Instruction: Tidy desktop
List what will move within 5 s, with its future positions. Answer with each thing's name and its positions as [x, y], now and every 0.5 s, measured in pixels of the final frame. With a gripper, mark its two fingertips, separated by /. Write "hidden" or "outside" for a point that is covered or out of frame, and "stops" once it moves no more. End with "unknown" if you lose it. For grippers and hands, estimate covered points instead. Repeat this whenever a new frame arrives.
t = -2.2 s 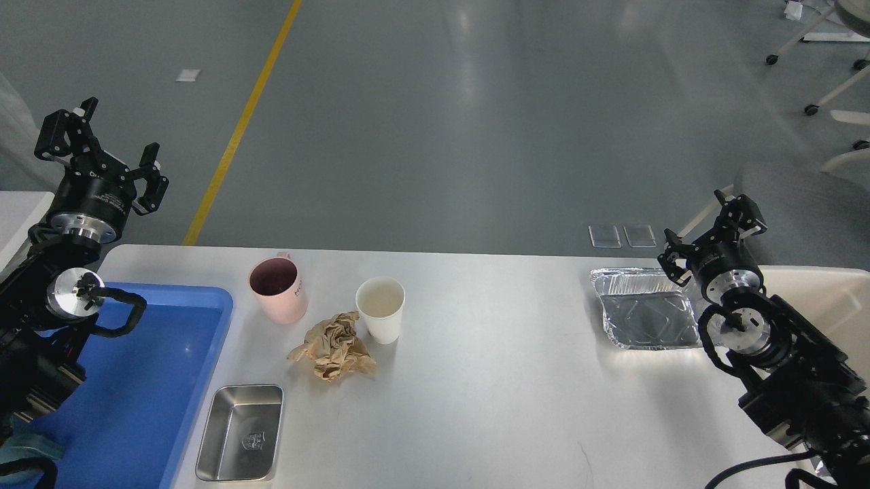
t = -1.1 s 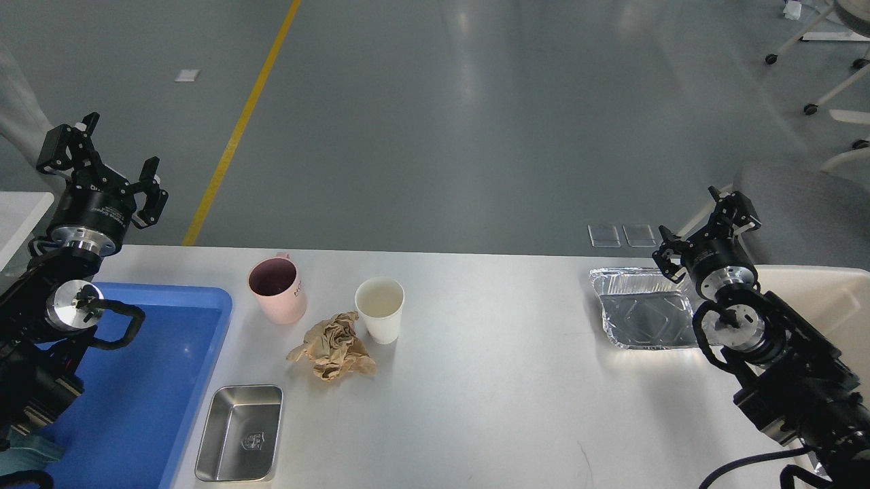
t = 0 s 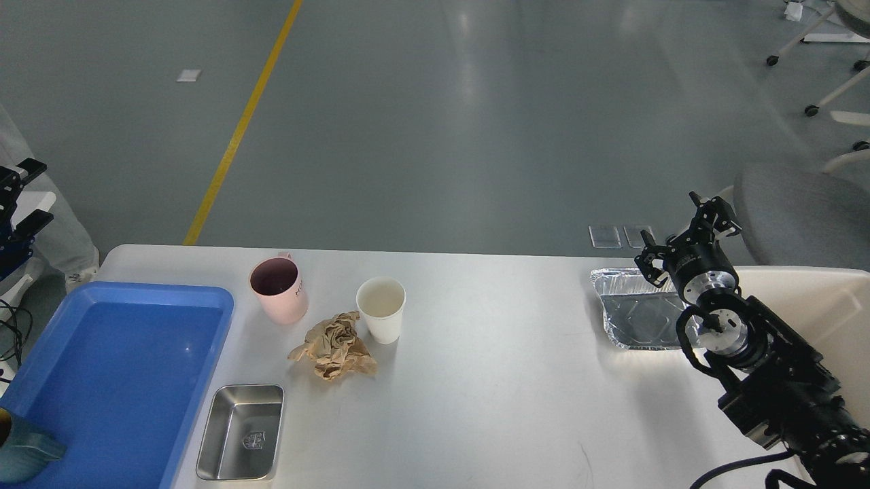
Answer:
pink mug: [279, 289] [279, 289] [279, 289] [279, 289] [279, 289] [279, 289] [280, 289] [288, 288] [268, 279] [233, 264] [157, 254]
robot's left gripper: [36, 165]/[34, 211] [80, 178]/[57, 218] [44, 190]/outside [19, 207]/outside [121, 261]/[79, 288] [224, 247]/[188, 268] [265, 265]/[241, 277] [262, 278]/[255, 282] [255, 288]/[255, 288] [192, 255]/[192, 255] [102, 242]/[102, 242]
robot's right gripper: [691, 189]/[647, 225] [691, 188]/[647, 223] [691, 187]/[647, 223] [691, 190]/[647, 225] [690, 195]/[647, 230] [682, 204]/[641, 240] stops

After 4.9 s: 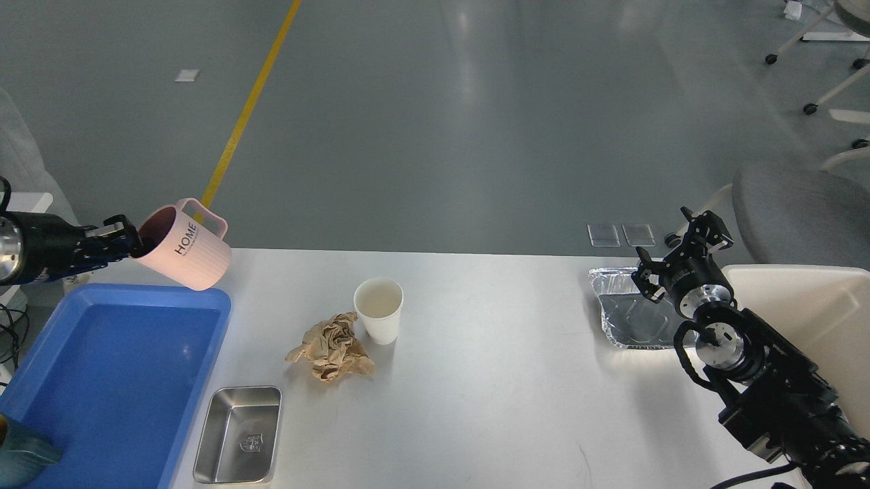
pink mug: [185, 246] [66, 282] [71, 352] [90, 397] [103, 430] [97, 440] [91, 450] [85, 457] stops
robot's left gripper: [145, 241]/[145, 241] [17, 279]/[17, 279] [4, 370]/[4, 370] [55, 399]/[55, 399] [68, 426]/[68, 426] [80, 430]/[60, 437] [79, 422]/[41, 437] [101, 400]/[53, 423] [95, 373]/[50, 399] [53, 265]/[18, 302] outside
robot's right gripper: [682, 205]/[641, 241] [681, 205]/[640, 242] [681, 204]/[641, 241] [683, 206]/[642, 242] [681, 205]/[640, 241] [681, 205]/[641, 241] [675, 204]/[634, 241] [674, 203]/[633, 239] [670, 203]/[630, 240] [667, 204]/[627, 240] [658, 205]/[619, 242]

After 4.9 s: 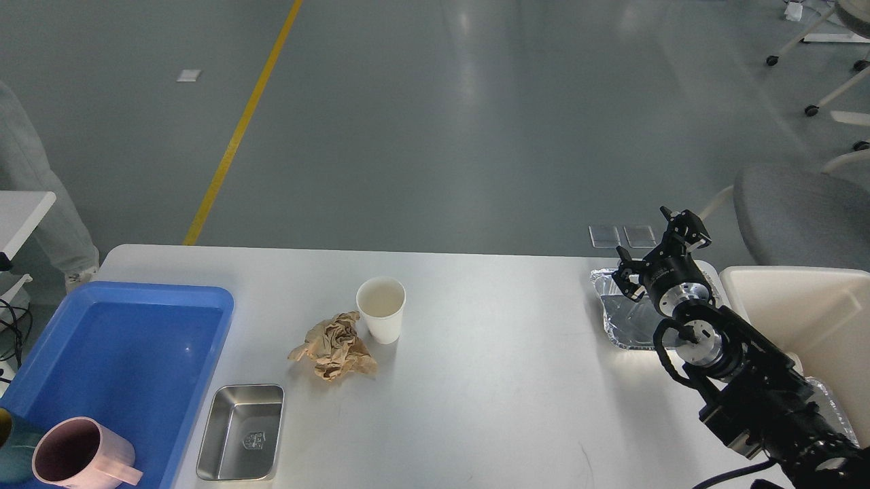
small steel tray: [241, 432] [241, 432] [241, 432] [241, 432] [241, 432] [241, 432] [241, 432] [244, 425] [240, 411] [209, 359] [130, 310]
robot's left gripper: [7, 256]/outside outside [51, 313]/[4, 352] [69, 341]/[21, 381] [156, 369]/[117, 395] [191, 386]/[162, 403] [222, 399]/[202, 412] [213, 426]/[209, 429] [214, 428]/[214, 428] [168, 356]/[167, 357] [16, 273]/[15, 274]

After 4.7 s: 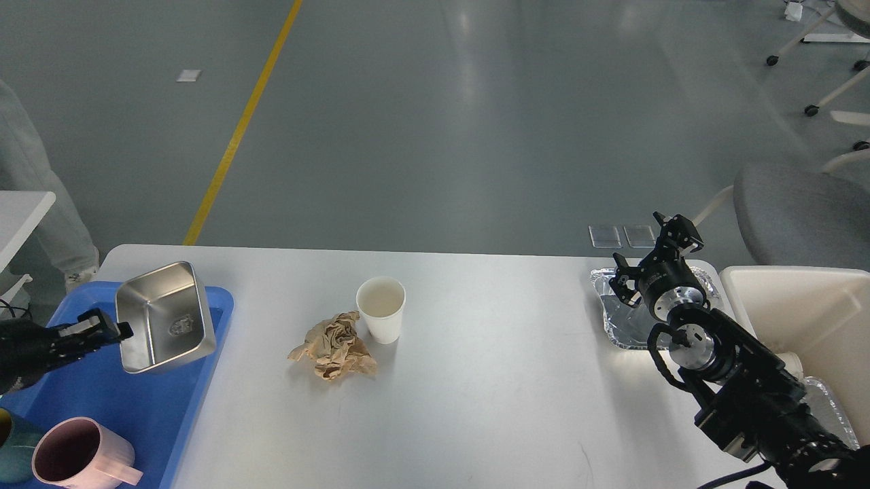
small steel tray: [166, 318] [104, 305] [62, 299] [103, 323] [128, 337] stops
robot's left gripper: [113, 316]/[111, 317] outside [31, 332]/[30, 334] [88, 352]/[86, 356] [92, 339]/[74, 374] [103, 277]/[87, 322] [72, 124]/[74, 179] [118, 39]/[162, 97] [121, 101]/[182, 138] [123, 135]/[186, 164] [115, 150]/[179, 178]
robot's right gripper: [655, 210]/[619, 248] [655, 210]/[619, 247] [655, 216]/[619, 254] [656, 222]/[620, 260] [656, 224]/[620, 261] [656, 222]/[620, 260] [656, 218]/[620, 256] [679, 205]/[642, 244] [743, 175]/[702, 216] [704, 177]/[688, 224] [737, 198]/[762, 234]

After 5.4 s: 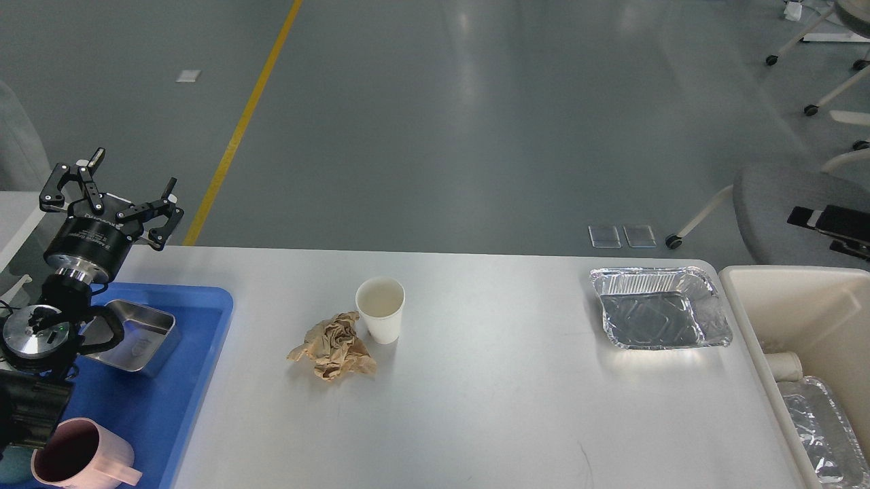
aluminium foil tray: [659, 308] [659, 308] [659, 308] [659, 308] [659, 308] [659, 308] [656, 308] [654, 304] [625, 302] [625, 290] [612, 283]
robot's left gripper: [110, 152]/[174, 180] [105, 156]/[169, 183] [98, 163]/[162, 191] [98, 165]/[161, 193] [103, 172]/[166, 200] [102, 173]/[166, 200] [102, 173]/[166, 200] [105, 175]/[168, 201] [103, 179]/[166, 206] [99, 184]/[162, 211] [99, 195]/[160, 222]
robot's right gripper: [785, 211]/[826, 232] [775, 247]/[822, 246] [711, 291]/[759, 290] [691, 303]/[739, 296] [694, 306]/[731, 305] [693, 316]/[722, 314] [700, 324]/[712, 323] [706, 323]/[706, 323] [677, 310]/[677, 310] [679, 296]/[679, 296] [669, 297]/[669, 297]

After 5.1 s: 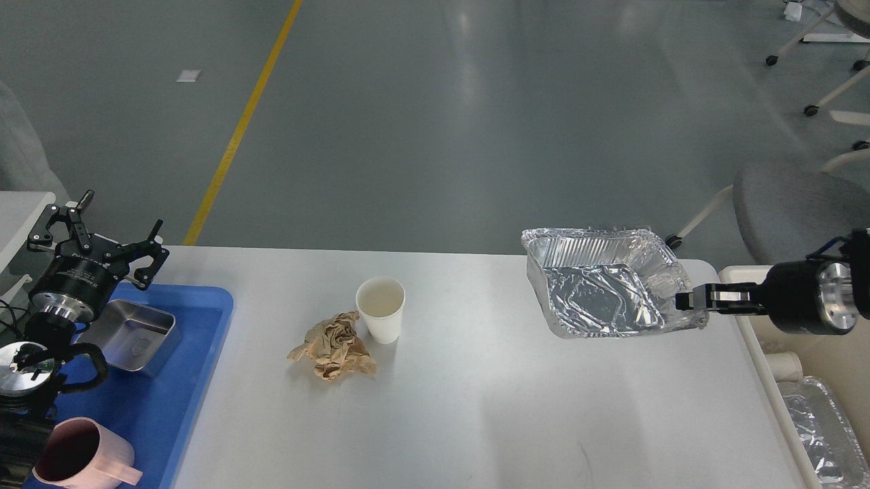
aluminium foil tray: [610, 283] [566, 277] [541, 294] [539, 300] [540, 301] [539, 300] [538, 299] [540, 301] [540, 308] [540, 318] [540, 321]
robot's left gripper: [98, 197]/[160, 223] [97, 201]/[158, 228] [83, 178]/[140, 214] [100, 207]/[123, 255] [51, 234]/[48, 284] [53, 218]/[25, 261] [66, 256]/[19, 288] [116, 261]/[71, 290] [228, 285]/[192, 308] [315, 275]/[284, 293] [355, 283]/[334, 295]
robot's right gripper: [663, 293]/[663, 293] [620, 297]/[620, 297] [601, 309]/[601, 309] [600, 317]/[600, 317] [600, 317]/[600, 317] [601, 315]/[601, 315] [600, 315]/[600, 315] [602, 309]/[602, 309] [597, 318]/[597, 318] [599, 329]/[599, 329] [600, 332]/[600, 332]

